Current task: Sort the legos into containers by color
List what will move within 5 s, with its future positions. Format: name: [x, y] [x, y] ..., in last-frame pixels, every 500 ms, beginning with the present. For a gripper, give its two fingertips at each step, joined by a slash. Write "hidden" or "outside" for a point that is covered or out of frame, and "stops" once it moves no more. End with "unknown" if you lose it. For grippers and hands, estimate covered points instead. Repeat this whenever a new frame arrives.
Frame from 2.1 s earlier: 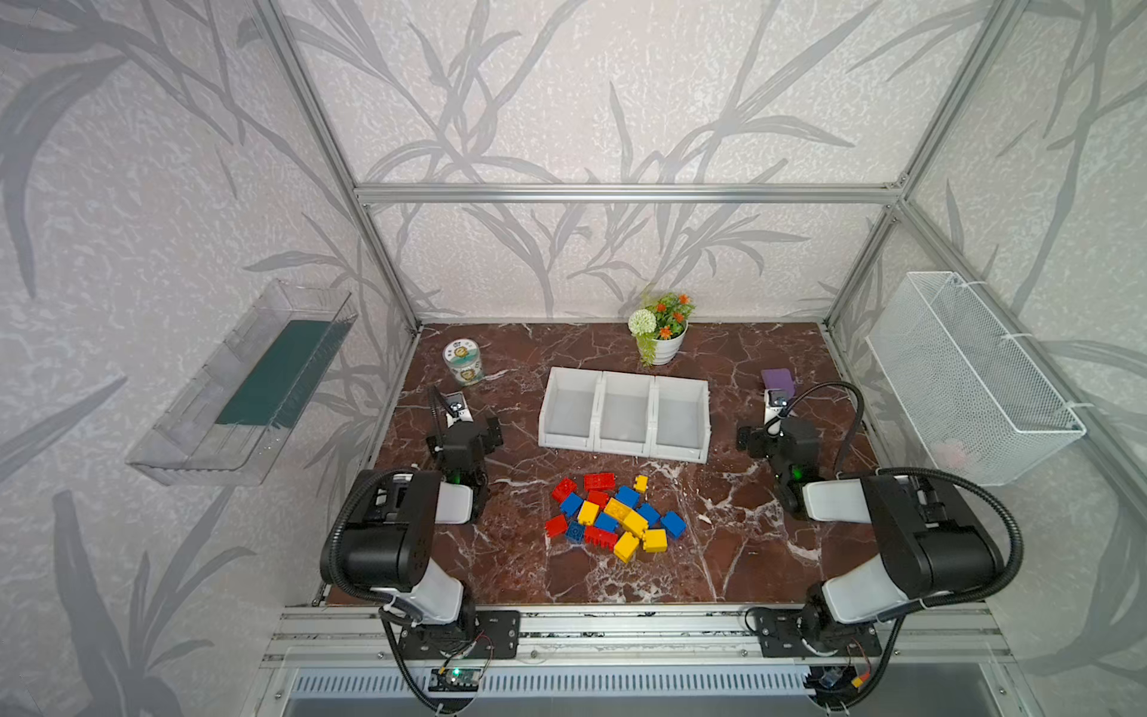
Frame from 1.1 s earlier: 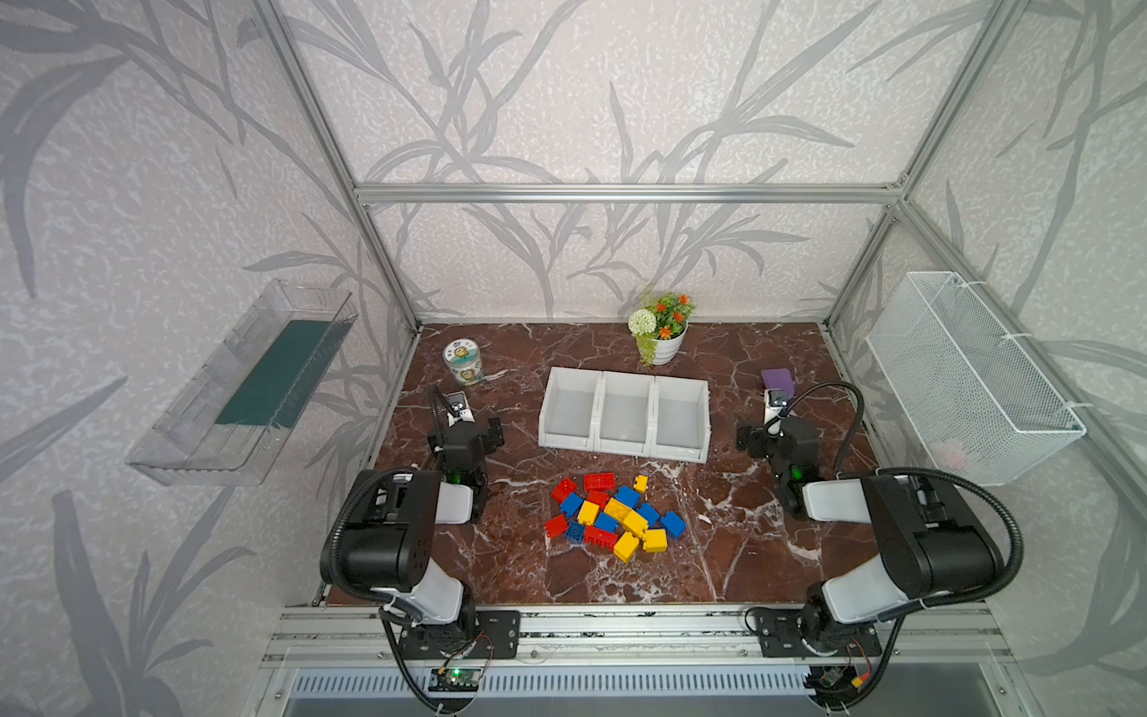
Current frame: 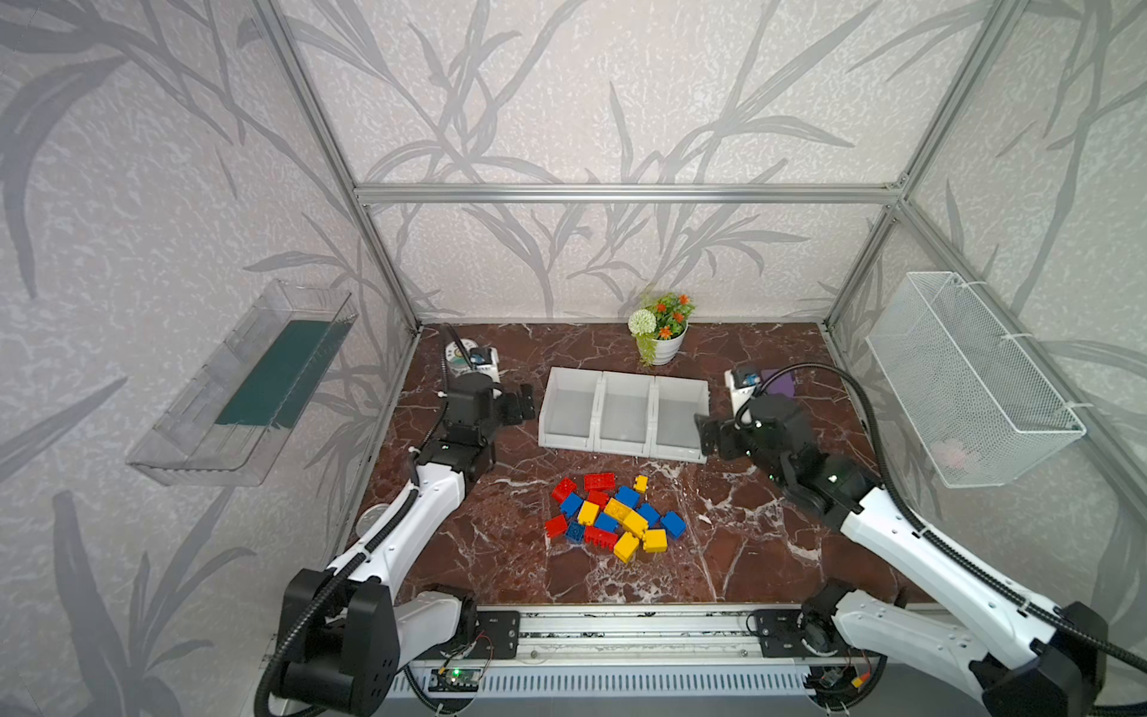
blue lego brick: [674, 523] [674, 523] [674, 523] hidden hidden hidden hidden hidden [690, 432] stops
robot's left gripper: [489, 387]/[532, 384] [522, 420]/[564, 423] [523, 421]/[565, 424] [524, 422]/[566, 425] [527, 423]/[568, 426] [530, 425]/[571, 427] [539, 428]/[580, 431] [543, 430]/[583, 434] [544, 431]/[584, 436] [581, 464]/[618, 481] [618, 504]/[643, 528]
robot's right gripper: [695, 419]/[742, 407] [682, 527]/[717, 511] [677, 542]/[707, 529] [663, 535]/[686, 523] [666, 523]/[678, 517] [681, 424]/[694, 421] [670, 421]/[682, 418] [668, 427]/[683, 424] [664, 426]/[691, 419] [689, 476]/[719, 469] [722, 499]/[754, 499]

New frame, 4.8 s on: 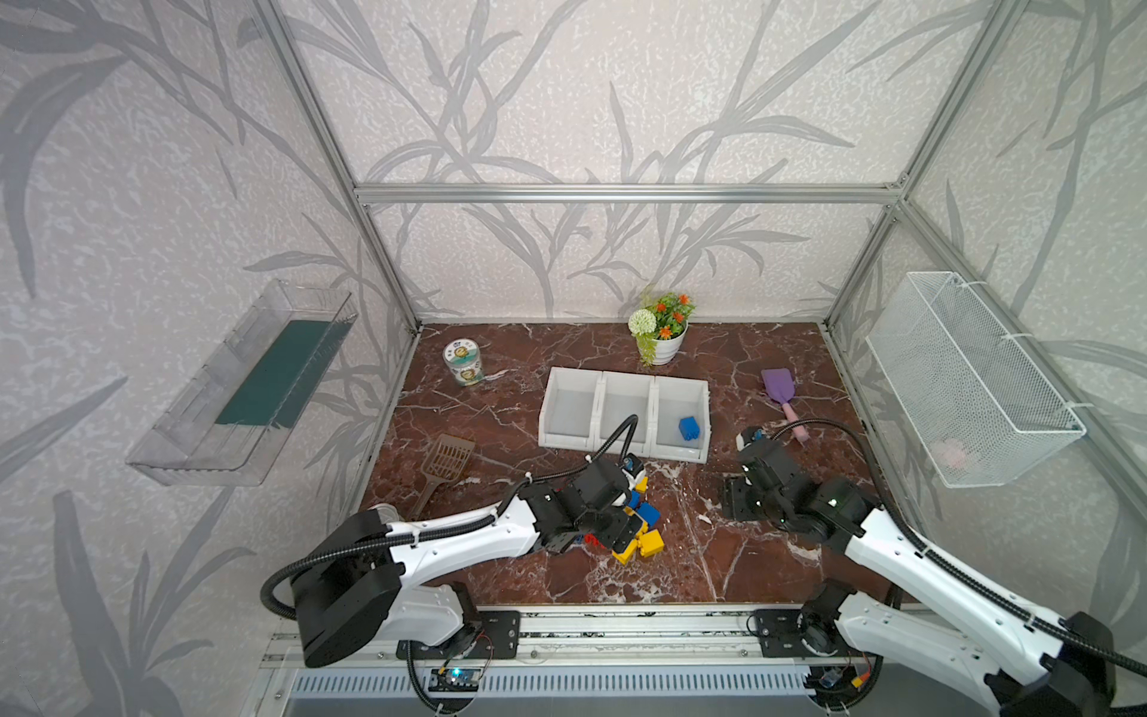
yellow lego brick: [634, 523] hidden hidden hidden hidden hidden hidden [613, 428] stops
robot's left gripper: [612, 501]/[641, 527] [635, 510]/[655, 530] [637, 514]/[653, 529] [639, 514]/[652, 527] [642, 499]/[654, 511] [632, 423]/[645, 430] [623, 400]/[646, 410] [595, 408]/[623, 417] [555, 459]/[585, 465] [566, 473]/[600, 479] [580, 470]/[613, 475]
robot's right gripper: [718, 492]/[750, 491] [723, 501]/[755, 502] [723, 501]/[755, 503] [723, 502]/[755, 504] [724, 502]/[756, 504] [727, 500]/[759, 501] [727, 499]/[759, 501] [718, 498]/[750, 497] [702, 493]/[733, 492] [695, 496]/[725, 495] [693, 496]/[724, 495]

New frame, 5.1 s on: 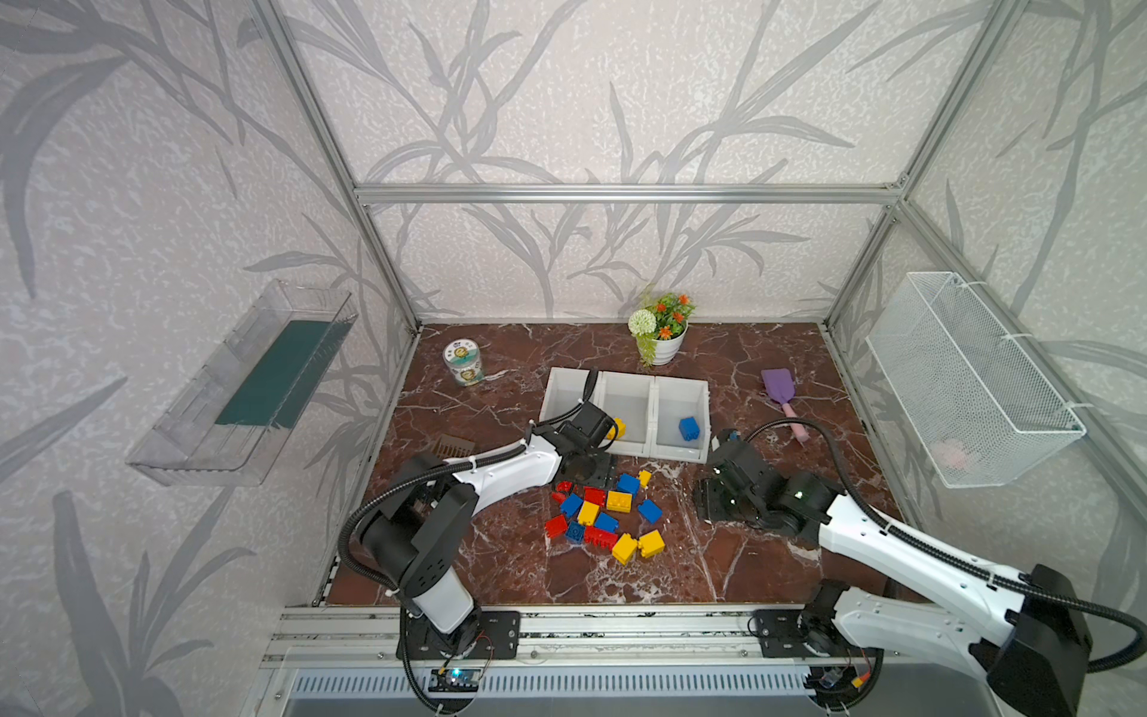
robot's left gripper: [581, 470]/[614, 476] [590, 473]/[622, 479] [592, 478]/[618, 485] [584, 452]/[611, 458] [553, 404]/[580, 406] [554, 400]/[587, 402] [538, 422]/[573, 422] [522, 459]/[557, 456] [527, 463]/[562, 460] stops
robot's right gripper: [693, 496]/[724, 496] [696, 498]/[727, 499] [699, 502]/[730, 504] [700, 501]/[731, 503] [700, 499]/[731, 501] [703, 499]/[734, 501] [694, 504]/[726, 504] [644, 489]/[674, 485] [614, 483]/[643, 477] [639, 496]/[669, 492] [645, 496]/[664, 494]

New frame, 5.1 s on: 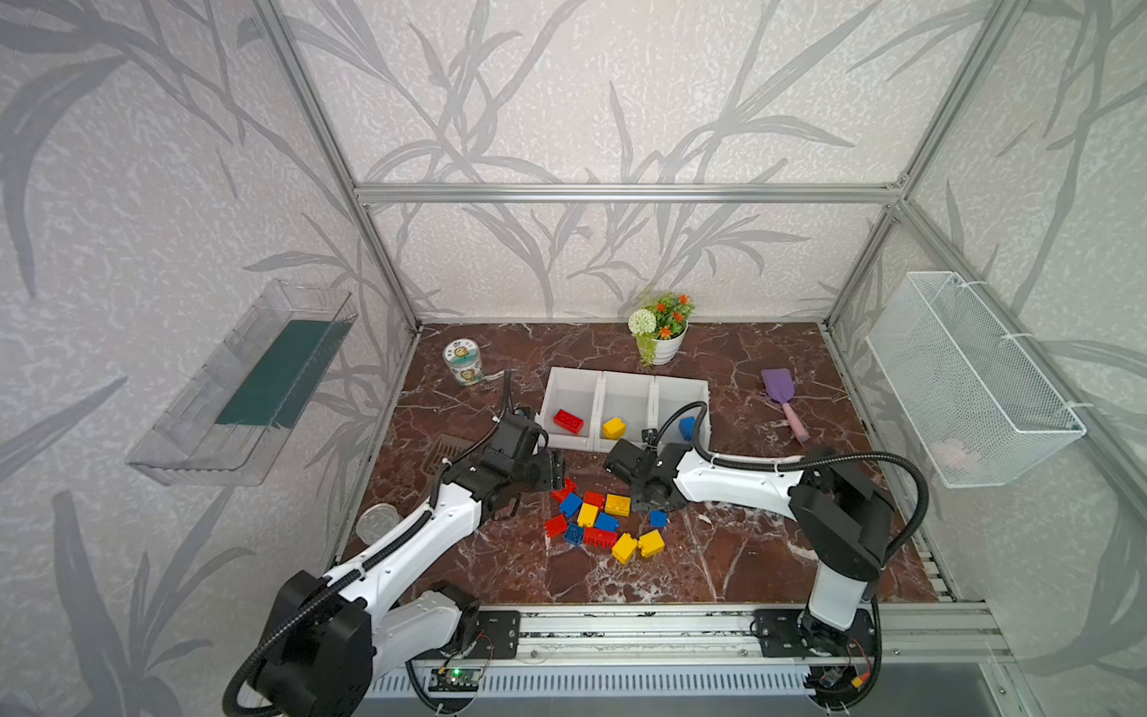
robot's left gripper: [532, 467]/[565, 465] [533, 468]/[567, 466] [534, 470]/[567, 468] [534, 471]/[567, 468] [534, 471]/[567, 469] [541, 485]/[575, 486] [549, 491]/[580, 495] [553, 488]/[575, 491] [556, 485]/[569, 487] [563, 418]/[576, 419] [557, 410]/[579, 411]
robot's right gripper: [645, 495]/[664, 493] [658, 462]/[678, 460] [675, 434]/[694, 434] [659, 428]/[687, 428] [667, 440]/[696, 440] [685, 472]/[716, 475] [692, 477]/[723, 481] [694, 478]/[725, 483] [696, 482]/[727, 487] stops

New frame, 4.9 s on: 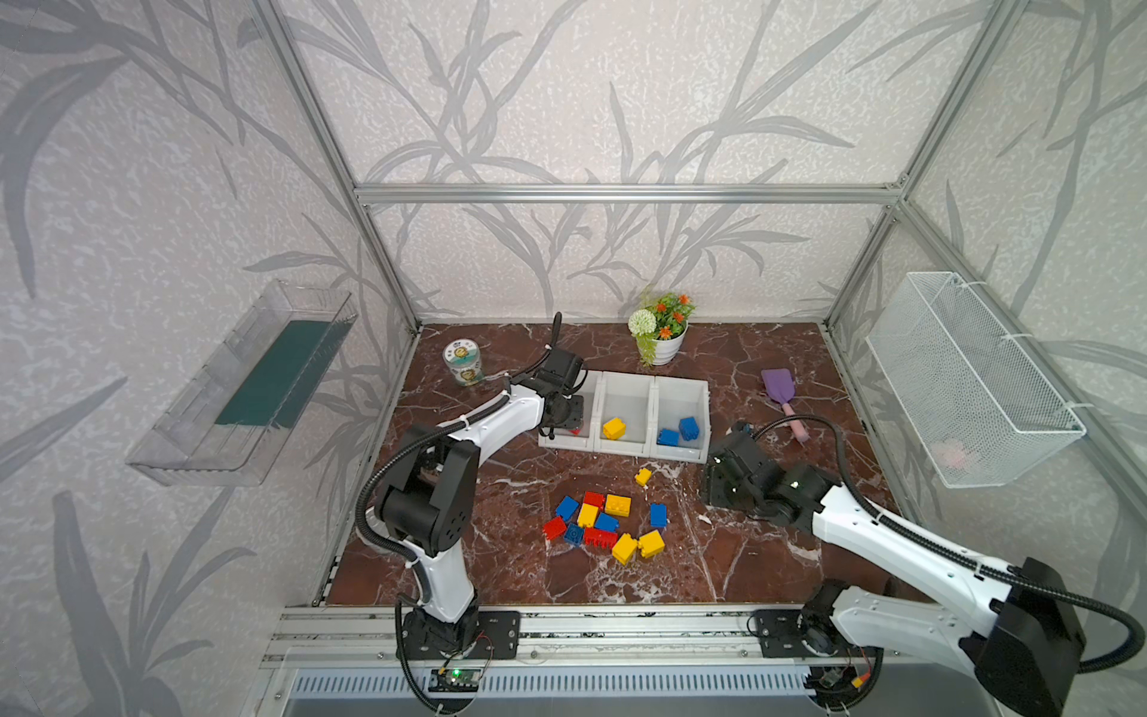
yellow lego brick: [651, 541] [651, 541] [651, 541] [651, 541] hidden hidden hidden hidden hidden hidden [631, 428]
robot's left gripper: [560, 415]/[574, 416] [553, 410]/[580, 411] [533, 439]/[562, 437] [526, 451]/[555, 448] [525, 456]/[554, 453] [524, 459]/[553, 456] [524, 460]/[553, 456] [524, 461]/[553, 457] [525, 460]/[554, 456] [529, 465]/[558, 460] [526, 472]/[555, 467]
robot's right gripper: [702, 483]/[733, 488] [704, 486]/[735, 491] [687, 506]/[719, 507] [655, 530]/[686, 523] [636, 542]/[666, 533] [641, 542]/[665, 536] [643, 545]/[665, 540] [641, 543]/[659, 539] [639, 511]/[657, 507] [623, 424]/[640, 421] [612, 424]/[638, 420]

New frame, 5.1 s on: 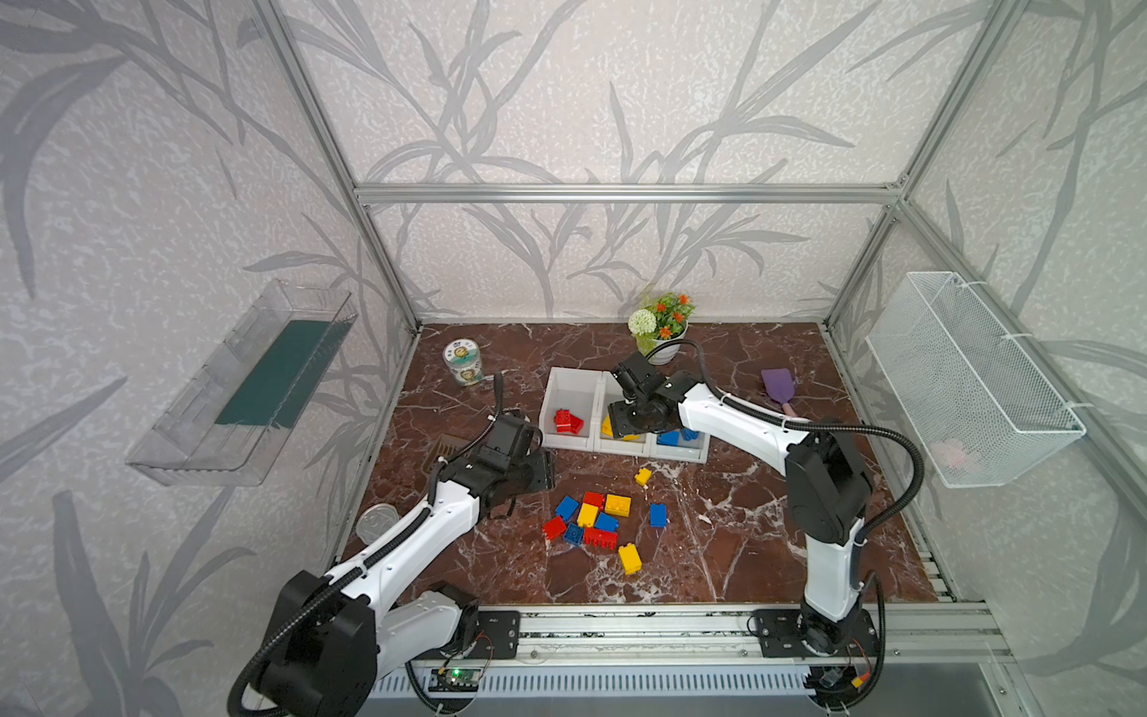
yellow lego brick: [588, 514] [588, 514] [588, 514] hidden hidden hidden hidden hidden hidden hidden [636, 400]
robot's left gripper: [526, 473]/[554, 468] [530, 475]/[559, 470] [563, 497]/[591, 499] [578, 511]/[602, 516] [583, 515]/[598, 519] [585, 501]/[599, 504] [601, 444]/[615, 447] [613, 412]/[627, 416] [623, 393]/[636, 395] [617, 394]/[642, 399] [570, 425]/[599, 431]
robot's right gripper: [613, 424]/[639, 420] [635, 438]/[664, 435] [678, 480]/[708, 481] [684, 483]/[714, 486] [689, 488]/[718, 491] [700, 492]/[729, 496] [703, 498]/[733, 502] [703, 501]/[731, 504] [701, 507]/[730, 510] [698, 509]/[727, 512] [683, 520]/[713, 518]

